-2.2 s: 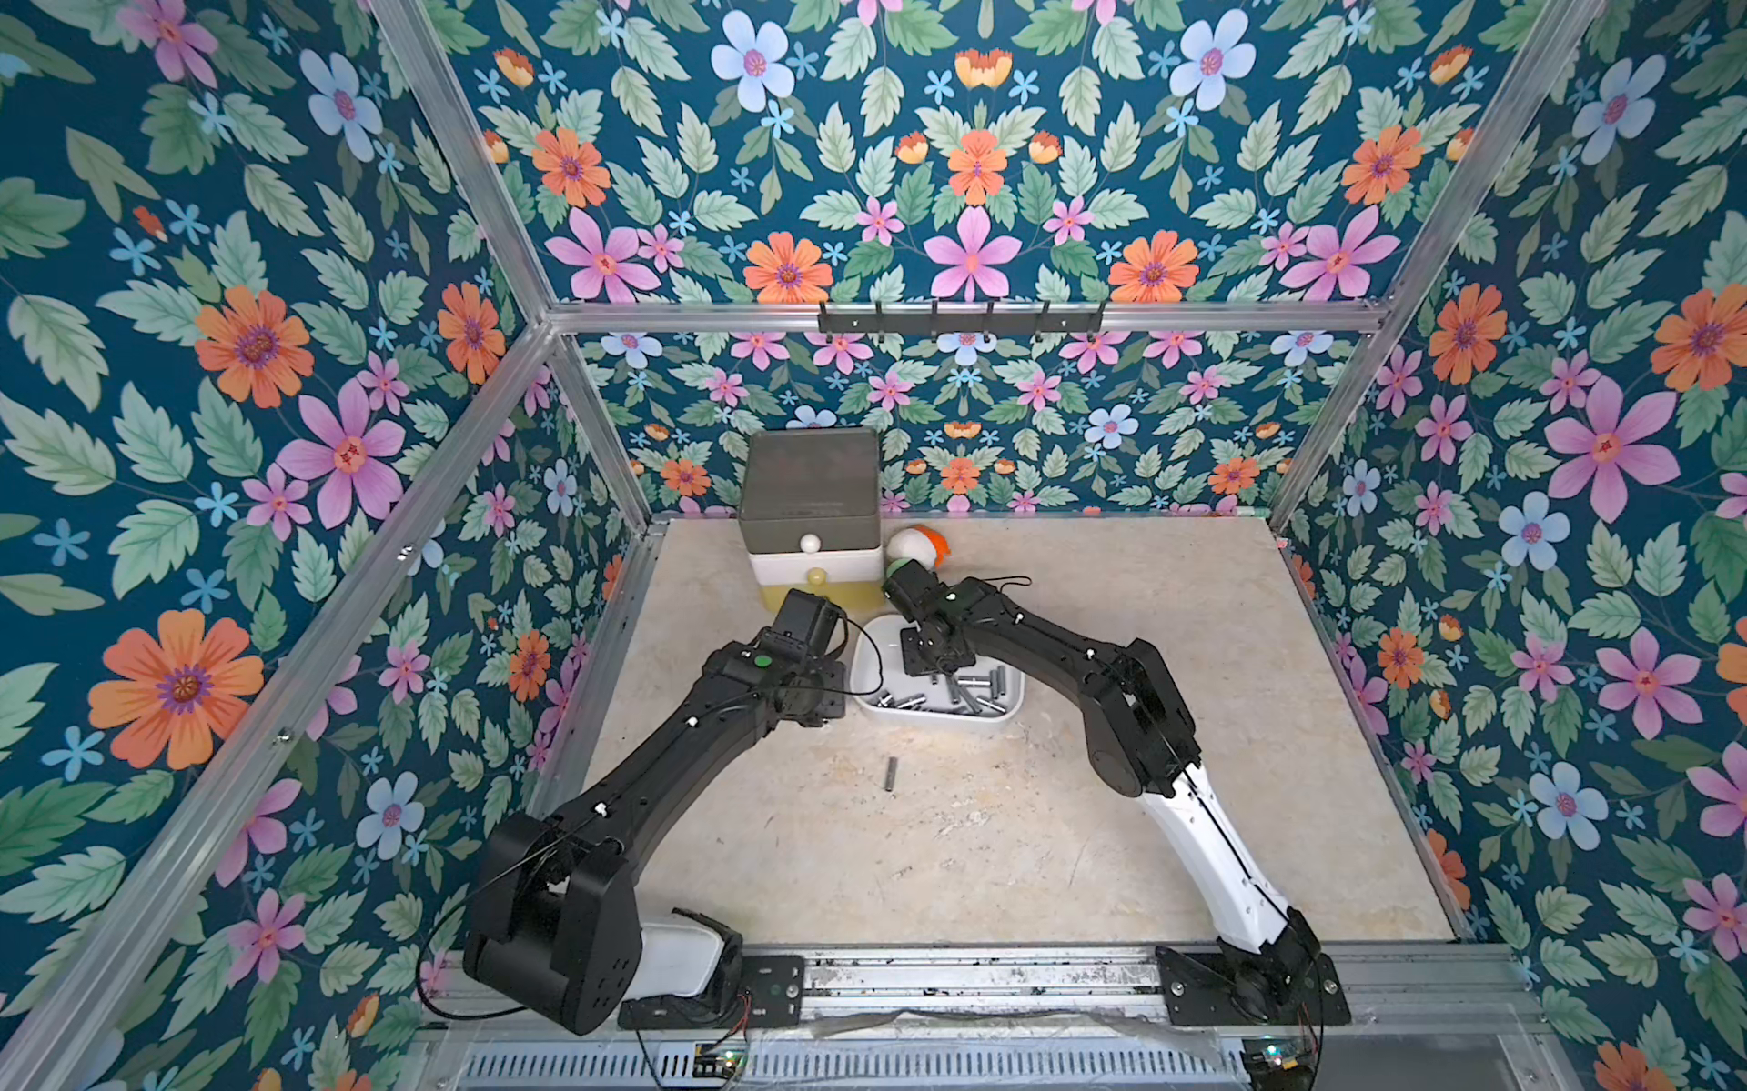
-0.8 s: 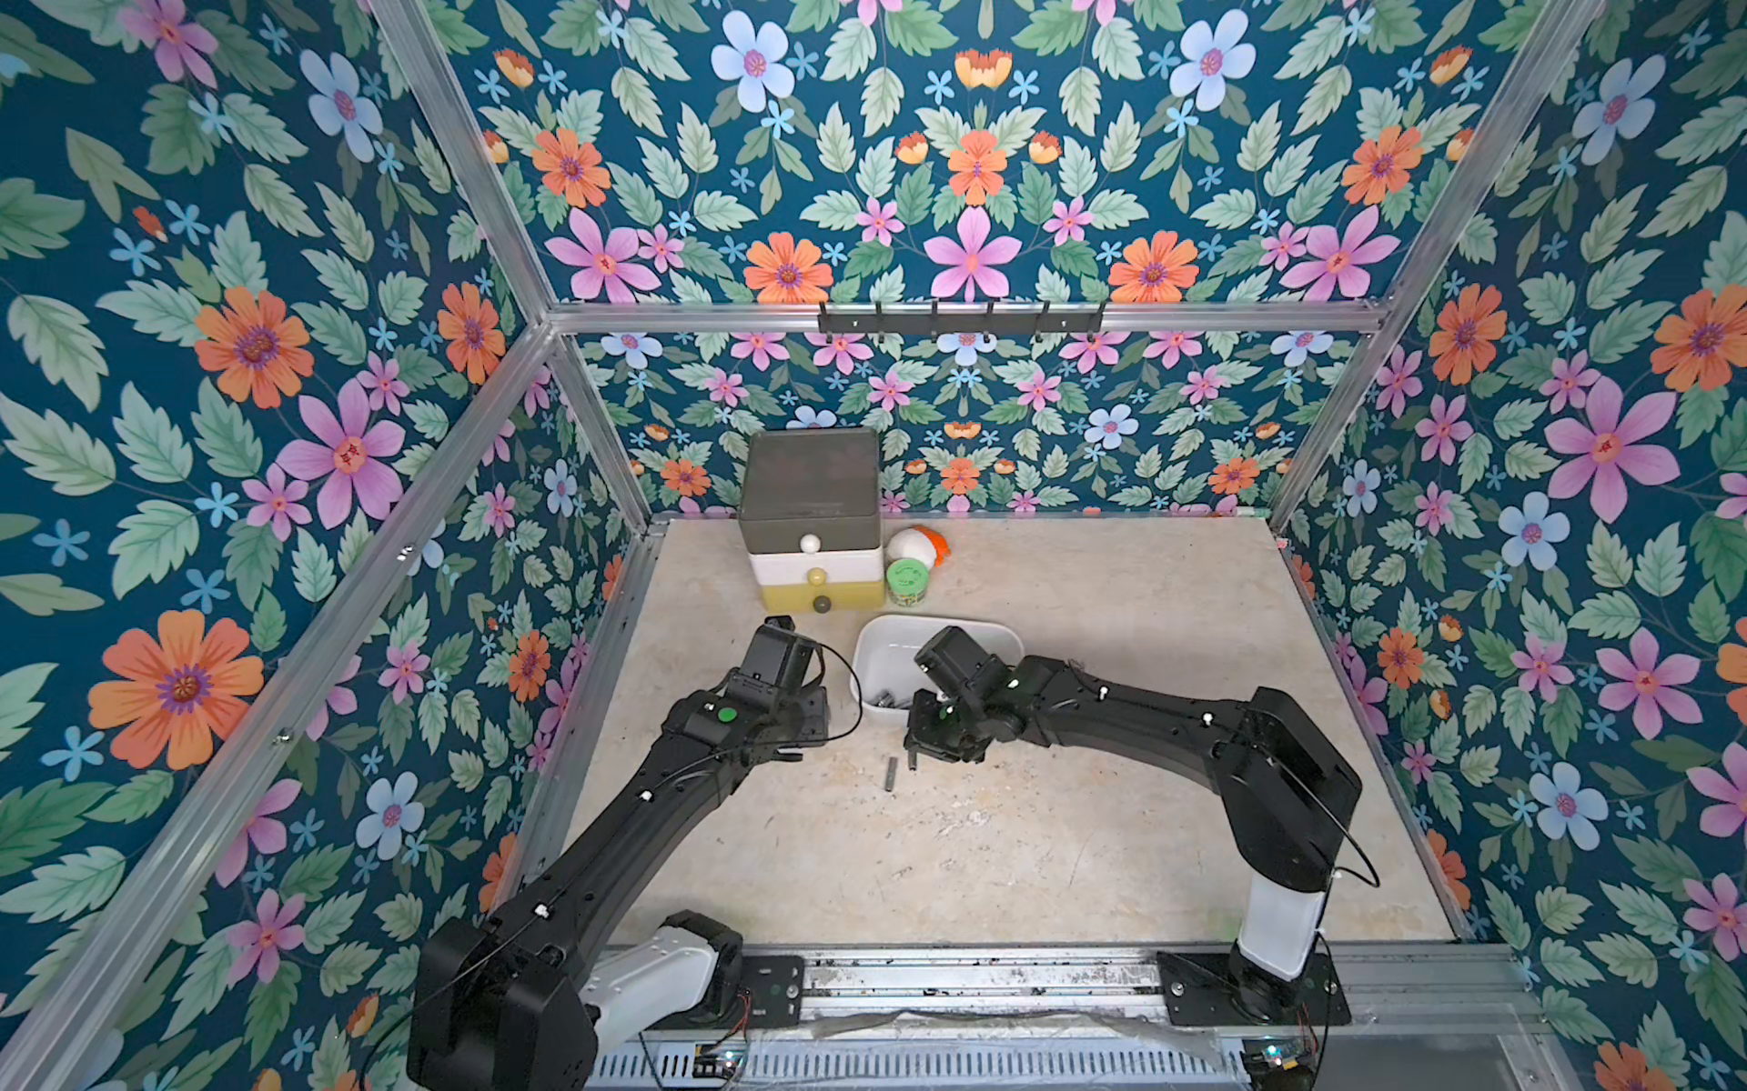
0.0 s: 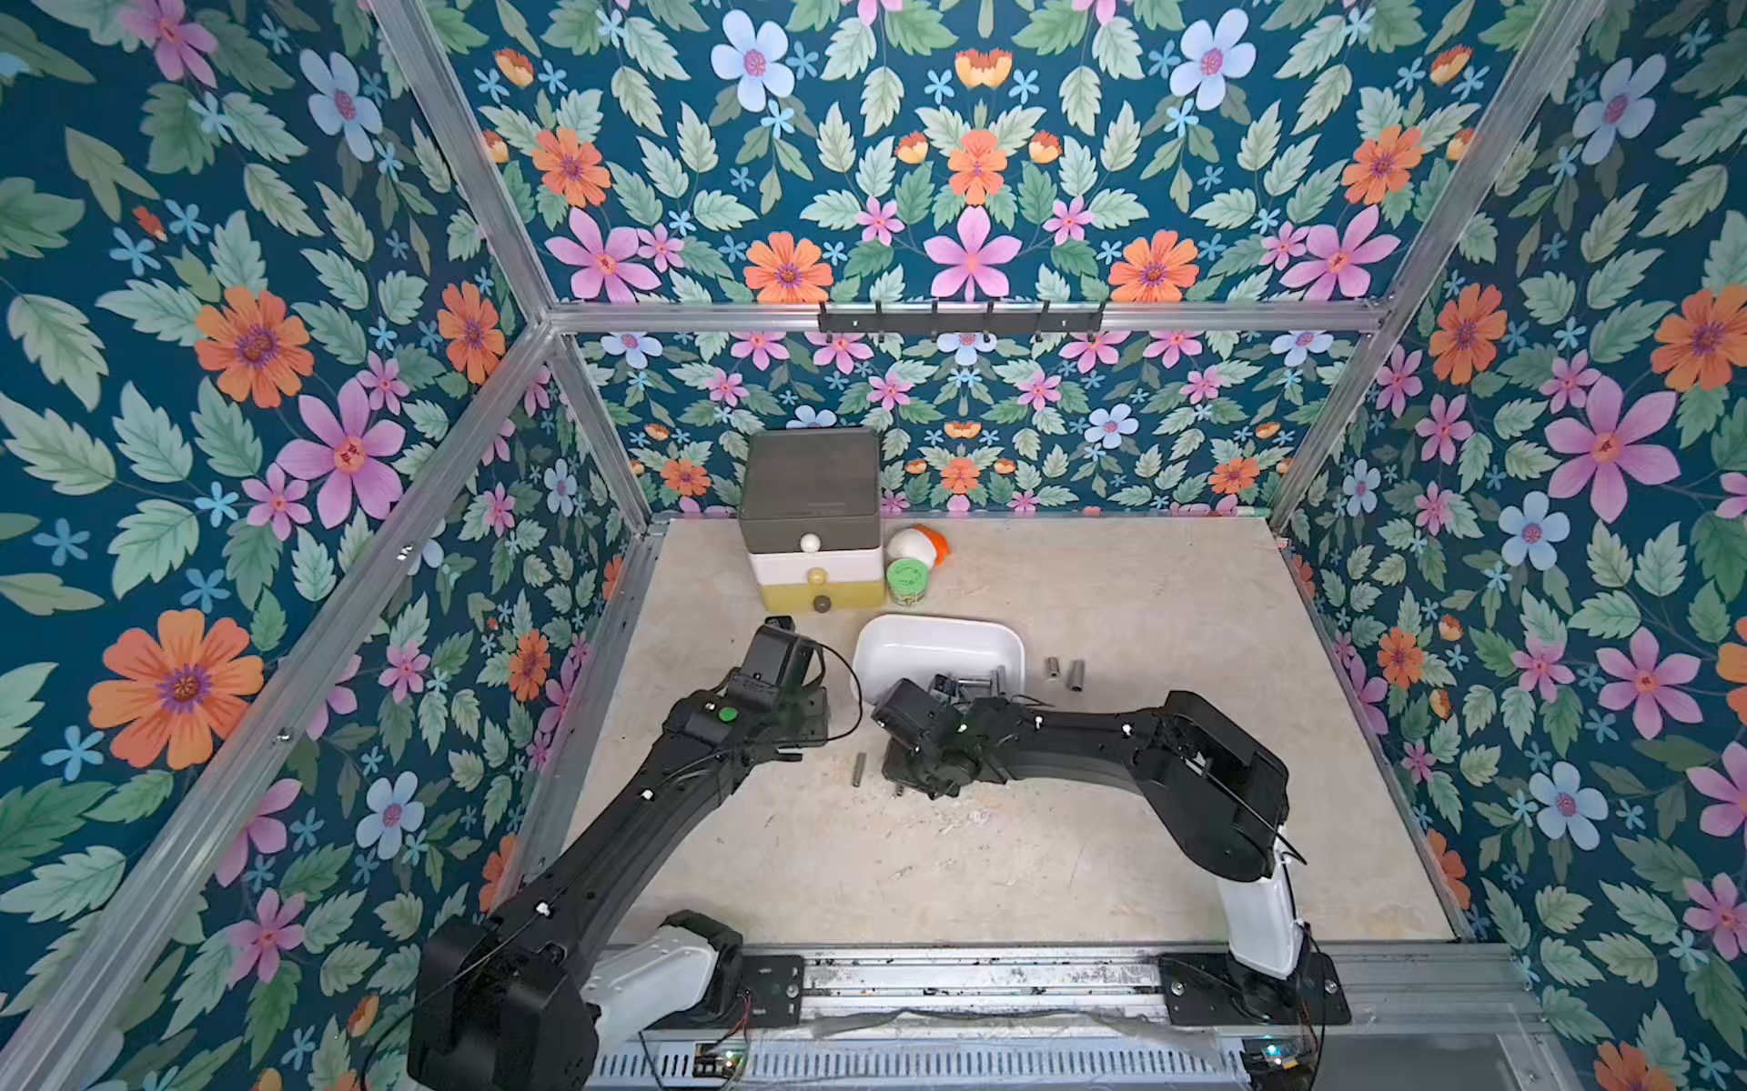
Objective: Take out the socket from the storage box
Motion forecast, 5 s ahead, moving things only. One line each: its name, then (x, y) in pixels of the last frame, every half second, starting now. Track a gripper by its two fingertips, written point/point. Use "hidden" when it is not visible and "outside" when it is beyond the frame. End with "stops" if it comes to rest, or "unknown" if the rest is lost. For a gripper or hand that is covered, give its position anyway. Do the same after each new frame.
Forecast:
long metal socket: hidden hidden hidden hidden hidden hidden (944, 706) (944, 703) (943, 682) (947, 657) (940, 656)
long metal socket: hidden hidden hidden hidden hidden hidden (972, 698) (972, 696) (974, 681) (974, 666) (968, 662)
long metal socket: hidden hidden hidden hidden (904, 701) (904, 701) (904, 701) (904, 698) (905, 679) (914, 649) (908, 648)
robot's right gripper: (901, 767)/(907, 769) (899, 764)/(905, 766) (892, 762)/(905, 766) (887, 761)/(902, 766) (898, 744)/(916, 749) (1012, 686)/(1032, 692) (1012, 691)/(1030, 695) (1013, 690)/(1016, 691) (1027, 678)/(1030, 679) stops

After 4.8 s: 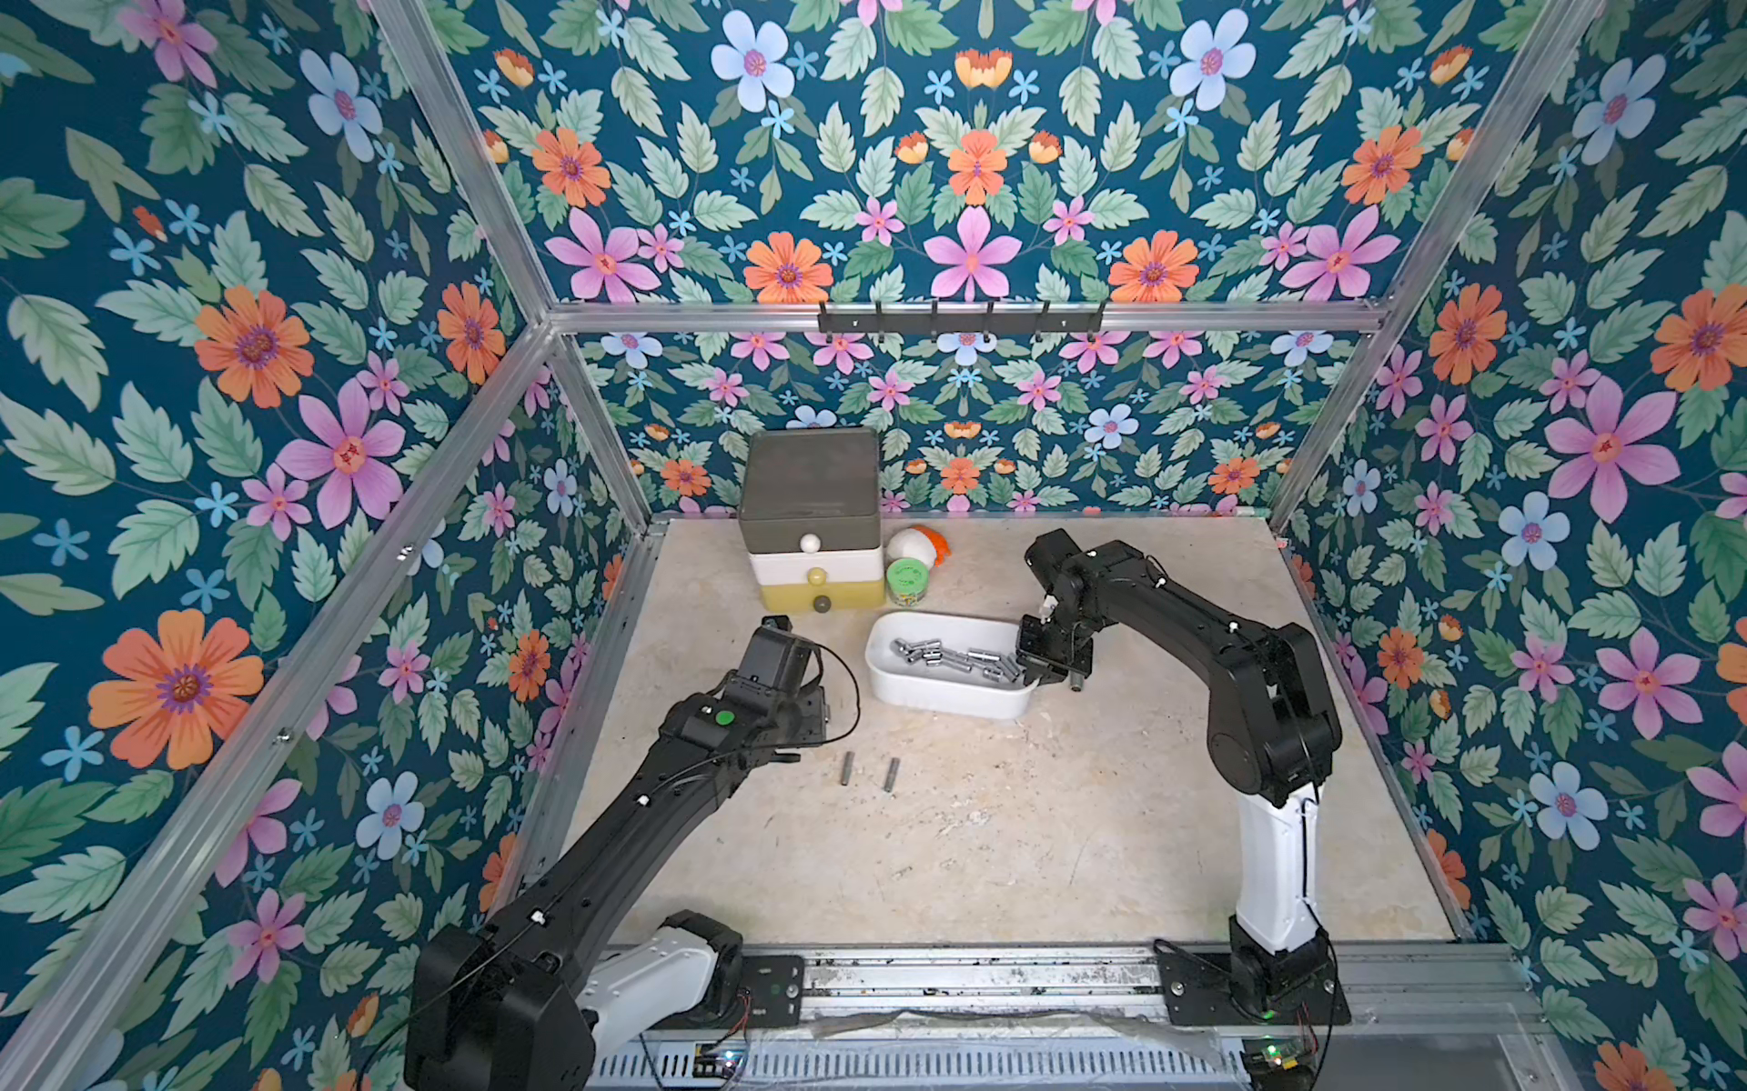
long metal socket: (944, 657) (934, 653) (931, 650) (931, 652) (931, 657) (931, 657) (931, 657) (931, 657) (925, 660) (914, 633) (930, 654)
robot's right gripper: (1025, 681)/(1029, 682) (1011, 671)/(1015, 672) (1015, 673)/(1018, 674) (1012, 678)/(1019, 680) (1016, 660)/(1032, 662) (956, 625)/(970, 622) (931, 638)/(944, 634) (932, 658)/(943, 652) (931, 654)/(938, 652) (909, 632)/(917, 634) (907, 655)/(913, 659)

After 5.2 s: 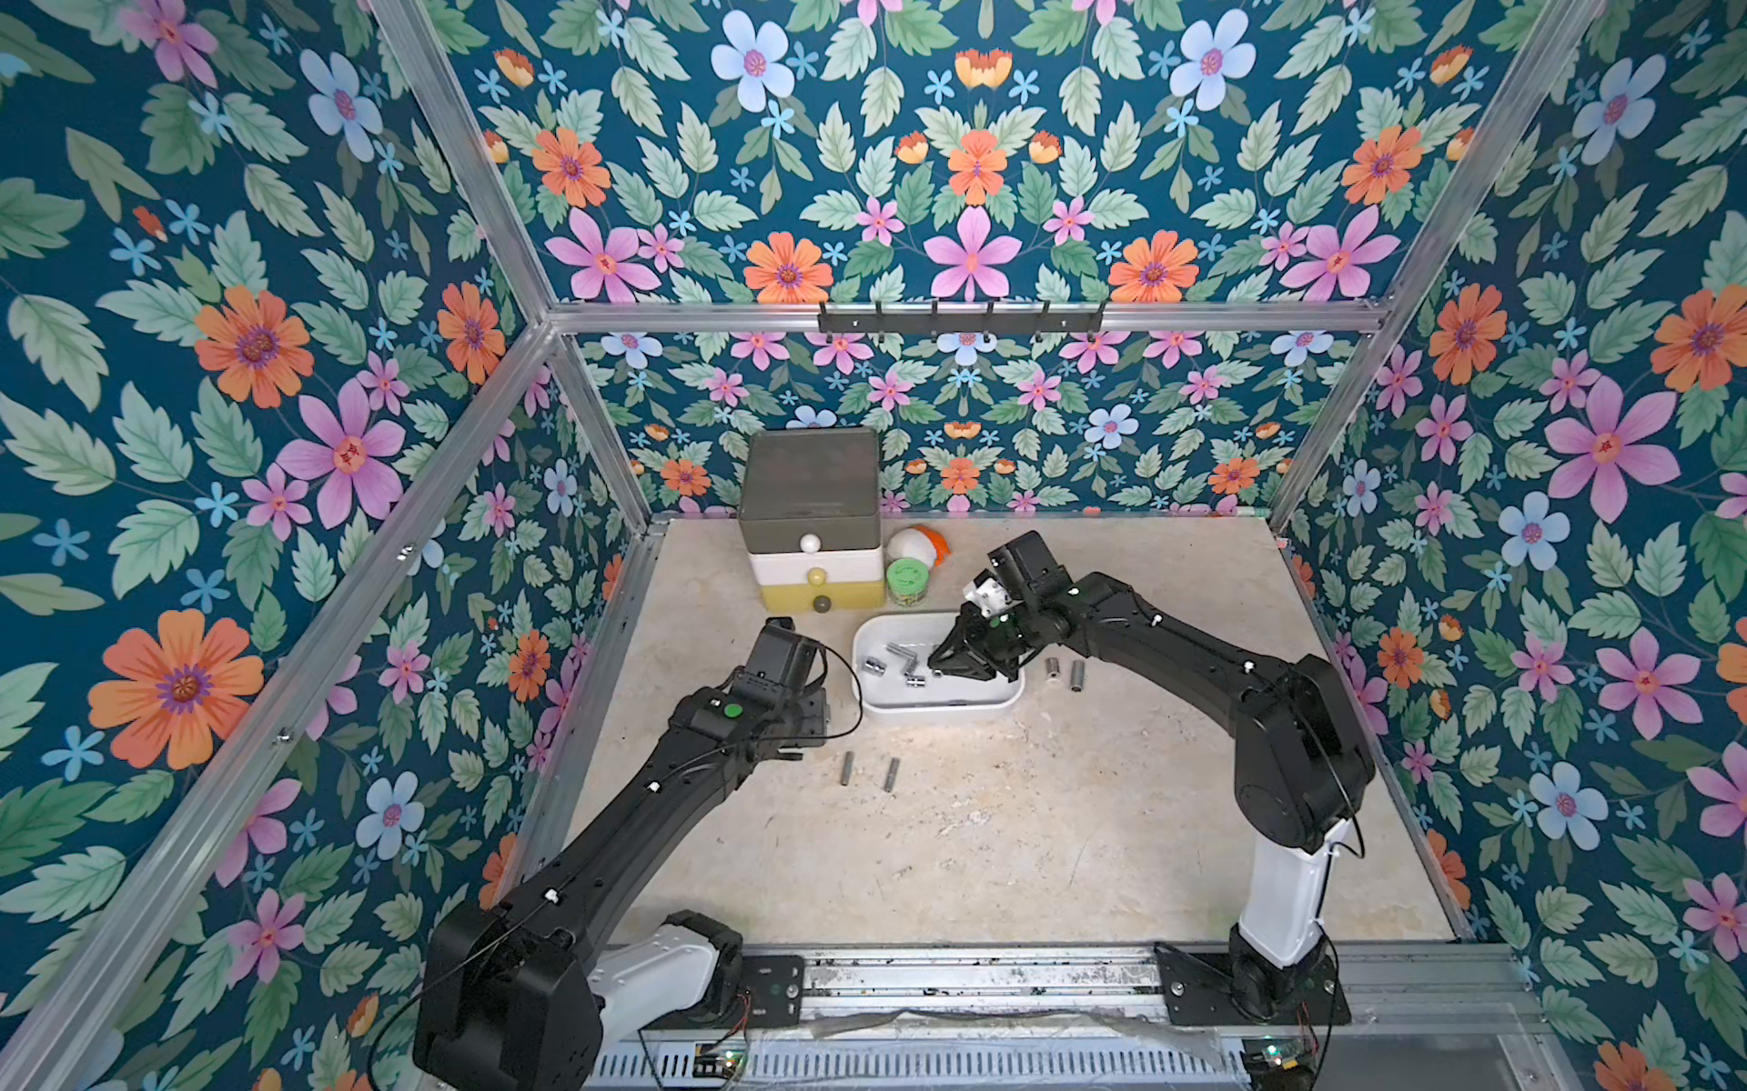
long metal socket: (936, 663) (1086, 674) (1096, 682) (1105, 690) stops
robot's left gripper: (776, 714)/(816, 712) (776, 714)/(816, 712) (776, 714)/(816, 713) (776, 714)/(816, 713) (776, 715)/(816, 713) (776, 715)/(816, 713) (846, 658)/(883, 659) (922, 648)/(956, 644) (922, 665)/(954, 655) (922, 668)/(948, 660) (933, 655)/(937, 654)
robot's right gripper: (930, 662)/(937, 666) (1081, 671)/(1088, 675) (1103, 695)/(1111, 698) (1101, 697)/(1110, 699) (1098, 695)/(1112, 699) (1097, 676)/(1116, 682) (1111, 718)/(1131, 723) (1119, 722)/(1137, 727) (1113, 727)/(1132, 732) stops

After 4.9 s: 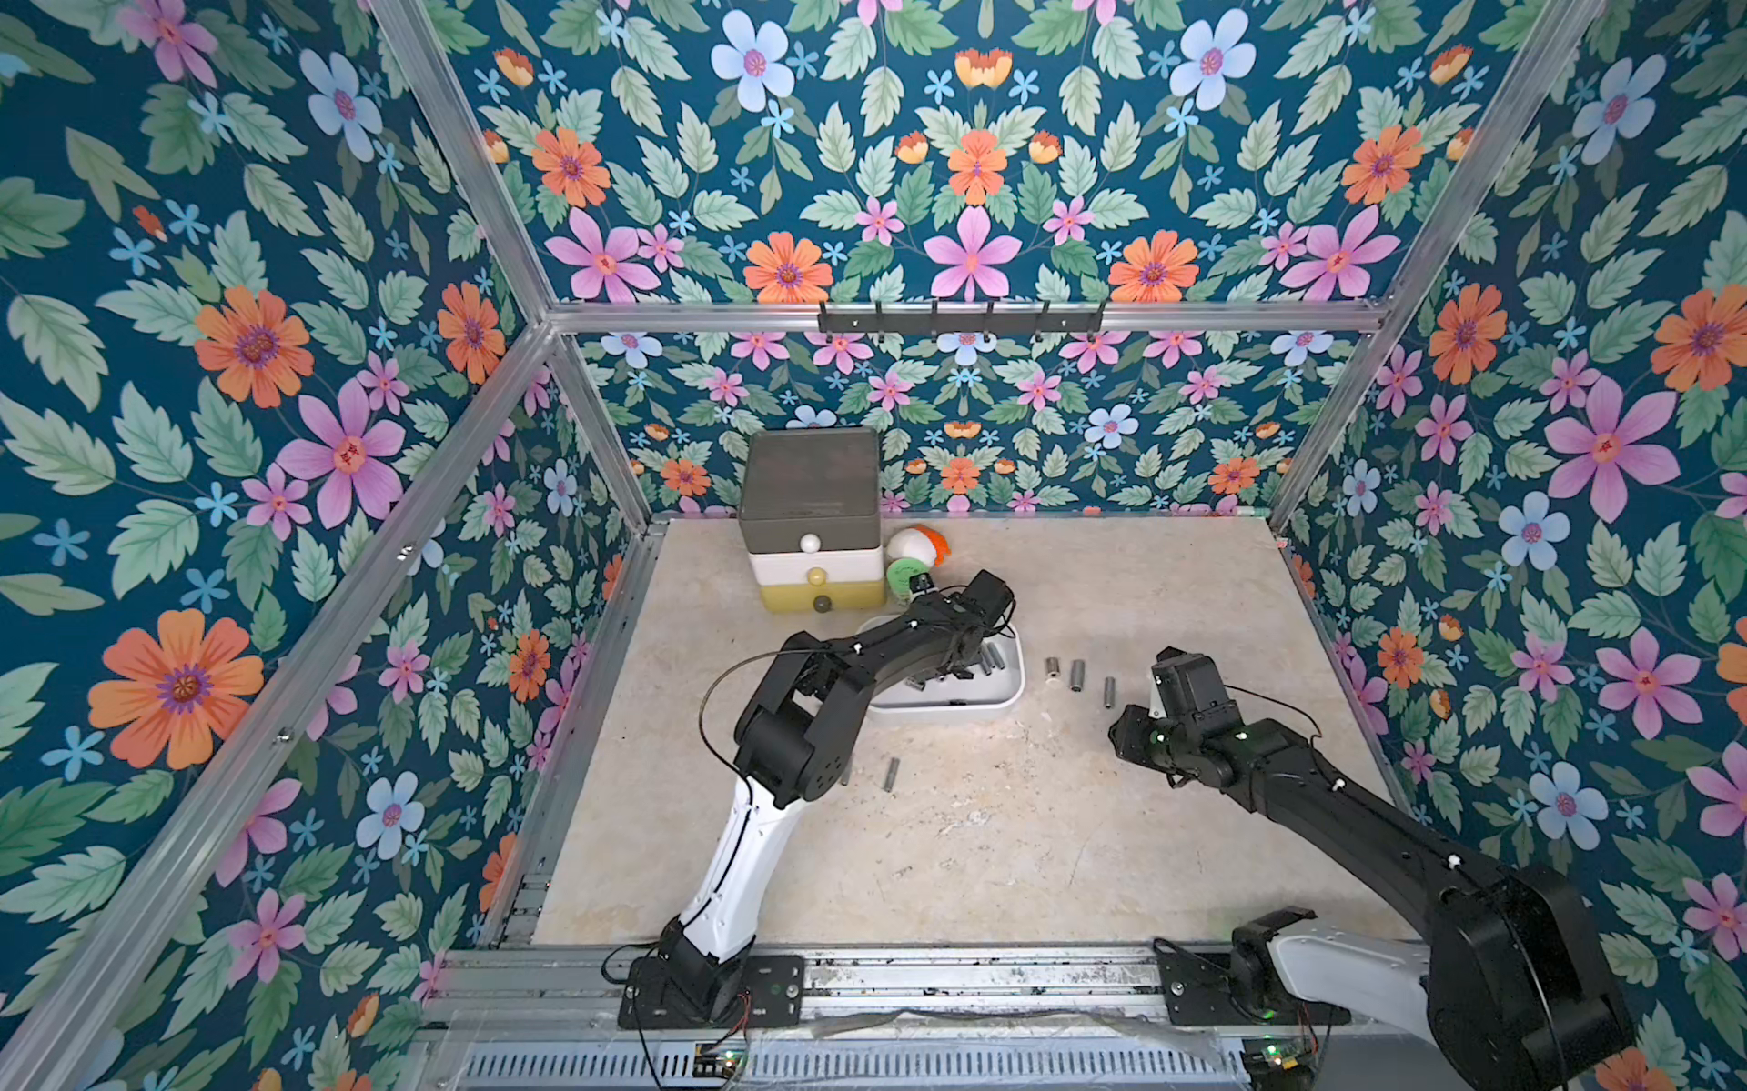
long metal socket: (964, 666) (950, 644) (923, 668) (823, 723) (805, 734) stops
robot's left gripper: (929, 659)/(936, 656) (937, 627)/(946, 625) (923, 651)/(934, 649) (802, 712)/(812, 709) (792, 726)/(802, 723) (789, 722)/(804, 718) (779, 695)/(810, 686) (747, 699)/(783, 689) (738, 719)/(779, 709) stops
robot's right gripper: (1108, 734)/(1126, 740) (1108, 734)/(1128, 740) (1108, 736)/(1128, 742) (1108, 735)/(1128, 742) (1108, 735)/(1127, 741) (1108, 736)/(1128, 742) (1104, 719)/(1124, 726) (956, 653)/(975, 651) (904, 641)/(922, 635) stops

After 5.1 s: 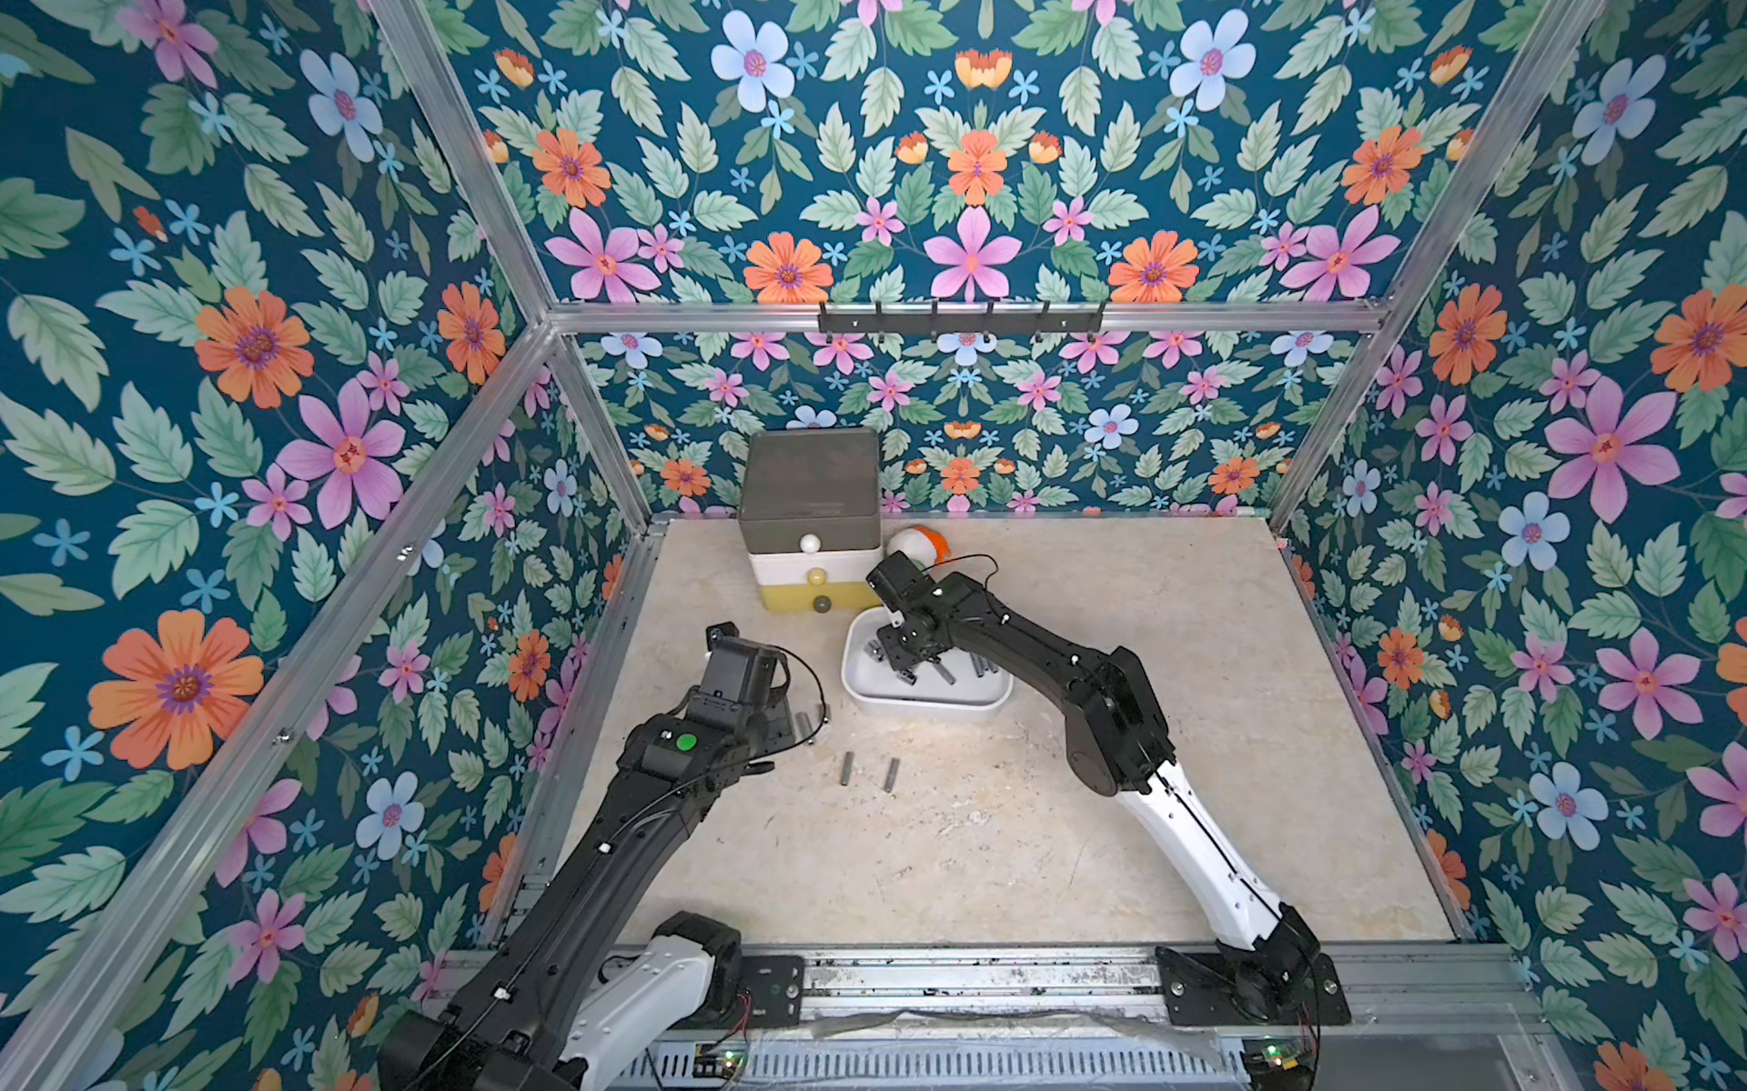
long metal socket: (890, 655) (890, 655) (890, 655) (894, 648) (904, 631) (971, 640) (1081, 670) (1122, 696) stops
robot's right gripper: (897, 651)/(916, 642) (897, 647)/(918, 634) (890, 649)/(909, 639) (888, 645)/(896, 641) (888, 617)/(897, 616) (953, 623)/(962, 626) (1092, 674)/(1100, 678) (1126, 701)/(1135, 704) (1126, 705)/(1136, 708) (1122, 702)/(1138, 707) (1126, 691)/(1144, 697)

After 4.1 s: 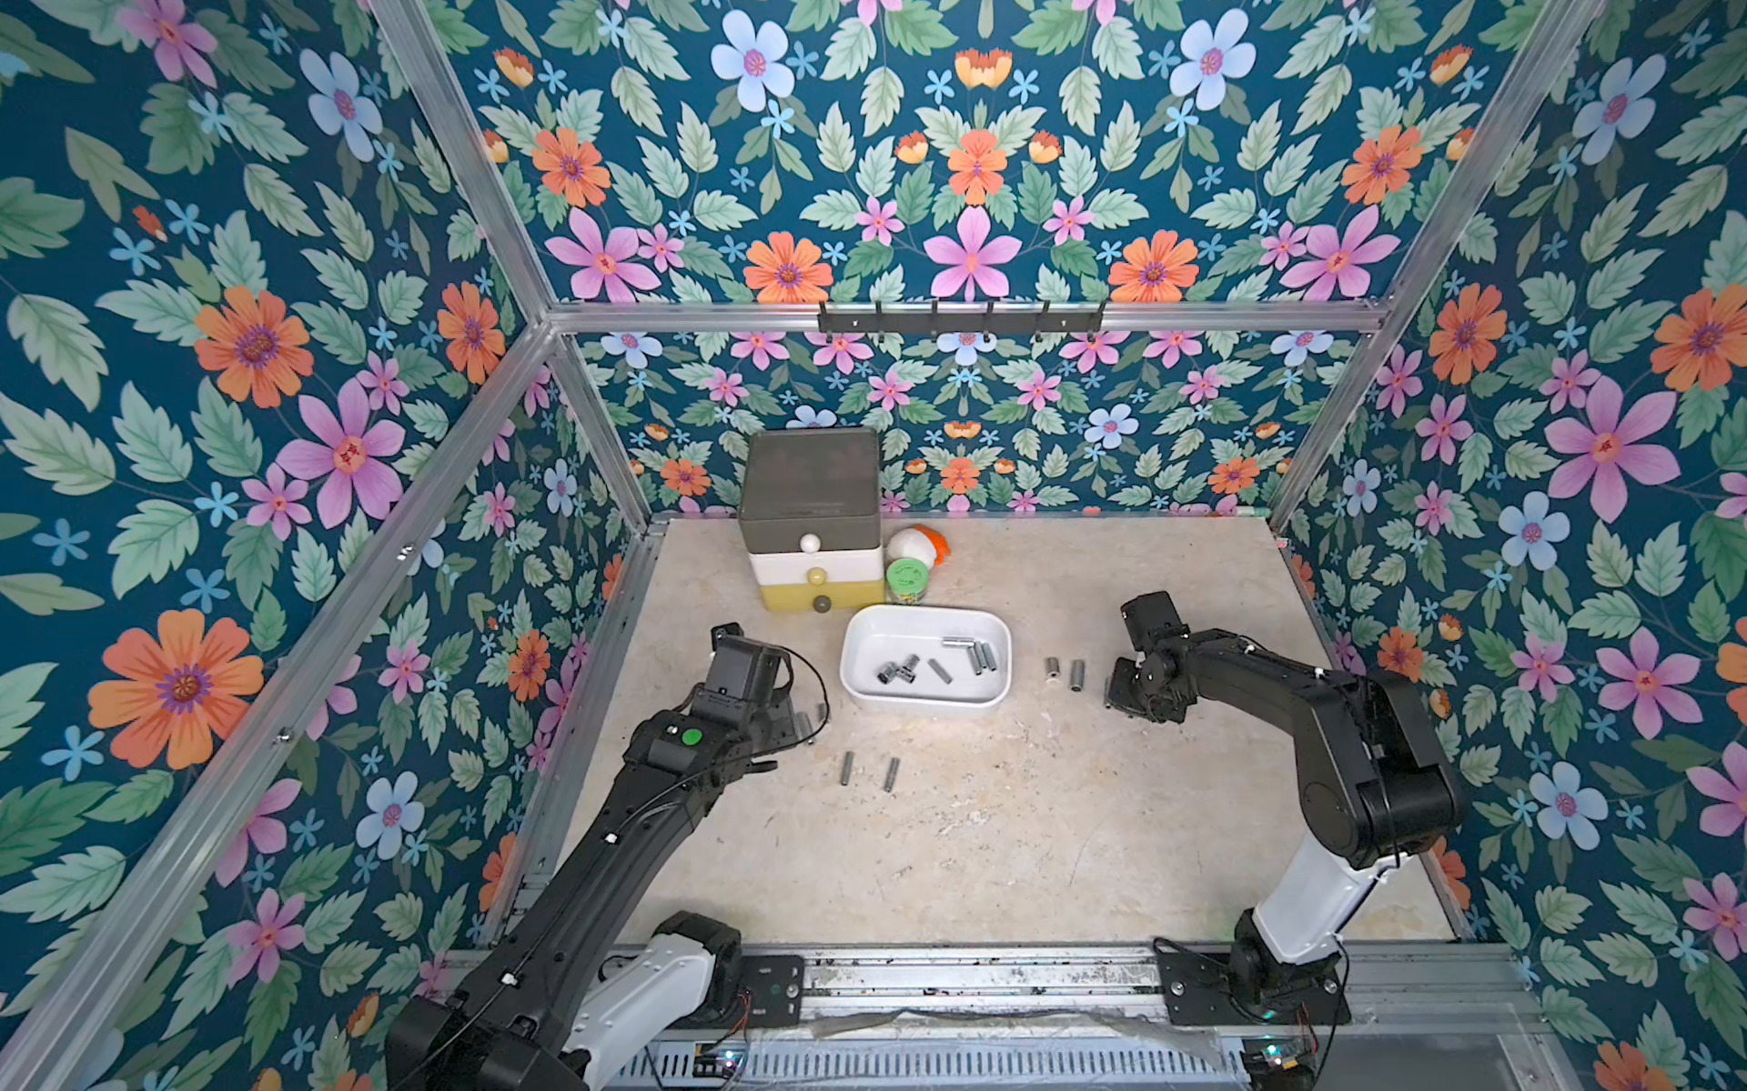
robot's left gripper: (744, 722)/(784, 712) (744, 722)/(784, 712) (756, 717)/(795, 709) (856, 639)/(892, 640) (942, 605)/(969, 618) (947, 629)/(970, 645) stops

